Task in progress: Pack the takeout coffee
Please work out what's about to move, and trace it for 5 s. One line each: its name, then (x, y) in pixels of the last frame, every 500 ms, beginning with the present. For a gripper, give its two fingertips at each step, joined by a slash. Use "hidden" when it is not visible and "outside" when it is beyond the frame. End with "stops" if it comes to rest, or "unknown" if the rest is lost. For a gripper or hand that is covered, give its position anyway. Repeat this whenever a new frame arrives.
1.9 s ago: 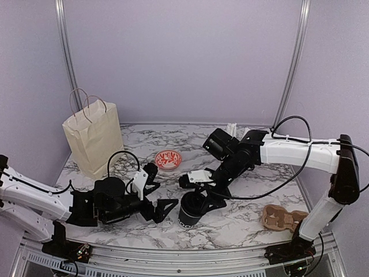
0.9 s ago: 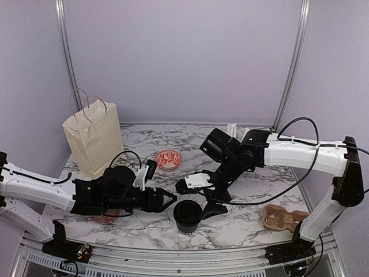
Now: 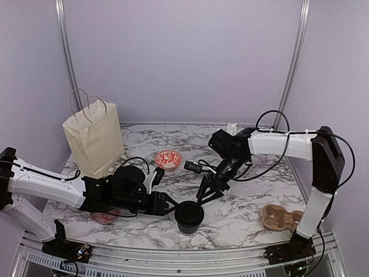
black lidded coffee cup: (189, 217) (189, 220) (191, 223) (192, 223) (192, 223) (192, 223) (194, 225) (195, 226) (195, 227) (195, 229) (194, 230)
robot's left gripper: (168, 206)/(178, 206) (175, 207)/(181, 207) (183, 211)/(184, 211) (176, 208)/(182, 208) (164, 206)/(175, 206) (167, 219)/(177, 217) (174, 221)/(181, 219) (178, 222)/(182, 220) stops
robot's right gripper: (199, 203)/(198, 199) (198, 207)/(197, 205) (197, 210)/(197, 210) (194, 206)/(194, 205) (200, 200)/(200, 197) (209, 212)/(207, 208) (208, 217)/(207, 213) (209, 219)/(208, 215) (210, 221)/(208, 216) (209, 226)/(207, 220) (209, 226)/(209, 220)

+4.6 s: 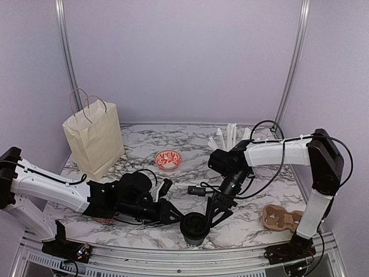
black lidded coffee cup: (195, 229) (194, 231) (193, 230) (192, 227) (191, 227) (191, 227) (191, 227) (189, 219) (189, 198) (189, 182) (189, 170)
white wrapped straw: (196, 185) (196, 185) (196, 185) (196, 185) (196, 185) (196, 185) (196, 185) (196, 185) hidden hidden (207, 179)
robot's left gripper: (179, 221)/(183, 220) (177, 225)/(181, 225) (178, 228)/(181, 227) (175, 215)/(179, 216) (151, 185)/(169, 190) (128, 166)/(148, 168) (127, 168)/(148, 170) (127, 170)/(147, 172) (126, 169)/(146, 171) stops
robot's right gripper: (209, 226)/(207, 220) (208, 226)/(208, 220) (208, 226)/(209, 222) (207, 214)/(207, 205) (209, 202)/(203, 180) (197, 231)/(185, 207) (196, 233)/(185, 212) (193, 229)/(185, 211) (190, 188)/(190, 172) (186, 171)/(190, 158) (185, 170)/(192, 153)

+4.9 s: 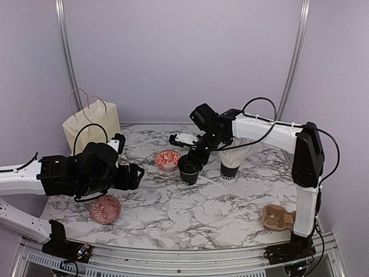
cream paper bag: (95, 140) (95, 140) (95, 140) (95, 140) (95, 140) (96, 134) (119, 140) (148, 157) (170, 188) (170, 204) (174, 205)
brown cardboard cup carrier: (286, 219) (286, 219) (286, 219) (286, 219) (286, 219) (286, 219) (286, 219) (286, 219) (283, 216) (272, 208) (270, 207)
robot's left gripper: (123, 170)/(143, 172) (119, 148)/(140, 153) (51, 95)/(69, 90) (62, 112)/(78, 109) (71, 110)/(82, 109) (79, 111)/(79, 111) (97, 78)/(97, 78) (116, 117)/(116, 117) (152, 161)/(152, 161) (161, 170)/(161, 170) (165, 172)/(165, 172)
robot's right gripper: (187, 169)/(192, 155) (187, 161)/(192, 143) (214, 182)/(212, 160) (225, 190)/(219, 167) (227, 198)/(221, 176) (227, 196)/(222, 175) (242, 179)/(242, 161) (270, 208)/(270, 194) (273, 216)/(273, 211) (256, 197)/(256, 194) (259, 198)/(260, 189)

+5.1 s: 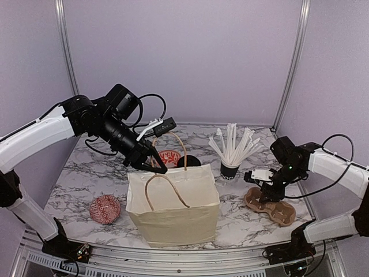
cream paper bag: (174, 205) (182, 203) (183, 203) (184, 203) (183, 202) (183, 202) (183, 202) (183, 202) (182, 203) (182, 205) (188, 204)
brown cardboard cup carrier: (270, 207) (270, 207) (269, 207) (269, 207) (259, 185) (249, 139) (212, 137) (177, 163) (173, 174) (180, 190) (186, 201)
robot's left gripper: (166, 172)/(166, 172) (169, 170)/(169, 170) (170, 171)/(170, 171) (170, 171)/(170, 171) (174, 164)/(176, 170) (169, 148)/(173, 159) (147, 136)/(152, 149) (132, 136)/(137, 150) (128, 144)/(134, 158) (124, 148)/(131, 162) (122, 149)/(130, 163)
robot's right gripper: (261, 201)/(262, 191) (268, 211)/(270, 201) (270, 211)/(273, 203) (269, 209)/(271, 204) (261, 189)/(262, 183) (256, 146)/(254, 139) (216, 154)/(210, 145) (186, 171)/(181, 163) (178, 182)/(174, 176) (183, 197)/(181, 190) (192, 206)/(190, 199)

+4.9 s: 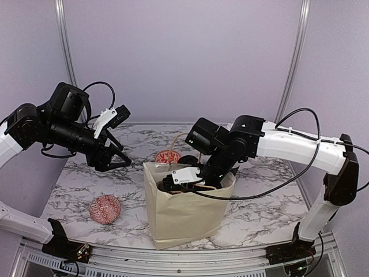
cream paper bag: (187, 203) (193, 206) (195, 207) (198, 210) (197, 180) (195, 187) (193, 195) (193, 197) (195, 197) (190, 198) (175, 191)
brown cardboard cup carrier: (186, 199) (191, 210) (194, 219) (199, 217) (193, 191) (192, 196) (190, 202) (190, 205) (192, 209) hidden hidden
robot's left gripper: (122, 149)/(130, 163) (122, 150)/(130, 163) (124, 154)/(132, 167) (132, 149)/(139, 161) (155, 149)/(163, 159) (150, 141)/(158, 152) (163, 143)/(169, 153) (175, 153)/(177, 156) (173, 150)/(173, 150) (169, 147)/(169, 147) (170, 141)/(170, 142)
robot's right gripper: (191, 204)/(189, 198) (195, 216)/(192, 209) (197, 223)/(193, 214) (197, 222)/(190, 206) (194, 203)/(188, 186) (192, 210)/(190, 204) (190, 211)/(188, 206) (190, 211)/(187, 205) (198, 214)/(193, 205) (196, 211)/(187, 199) (186, 167)/(181, 149)

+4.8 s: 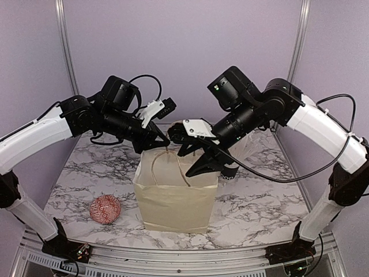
black lidded coffee cup: hidden hidden hidden (190, 168) (191, 167) (192, 167) (192, 167) (192, 167) (198, 170) (220, 177) (242, 185)
cream paper bag: (176, 190) (174, 192) (171, 195) (168, 197) (152, 207) (147, 206) (149, 205) (151, 205) (155, 204) (172, 203) (189, 202)
brown cardboard cup carrier: hidden hidden hidden (161, 212) (145, 224) (141, 224) (141, 224) (144, 224) (148, 223) (166, 221) (184, 218)
robot's left gripper: (168, 143)/(168, 143) (170, 140)/(170, 140) (158, 147)/(158, 147) (148, 162)/(148, 162) (124, 162)/(124, 162) (121, 162)/(120, 162) (122, 163)/(122, 163) (122, 163)/(122, 163) (132, 165)/(132, 165) (159, 164)/(159, 164) (176, 162)/(176, 162)
robot's right gripper: (187, 175)/(180, 157) (208, 136)/(208, 123) (210, 148)/(213, 135) (197, 140)/(202, 121) (188, 160)/(193, 143) (189, 165)/(194, 149) (187, 167)/(192, 151) (186, 169)/(190, 157) (184, 161)/(187, 148) (217, 170)/(218, 155) (244, 182)/(245, 167)

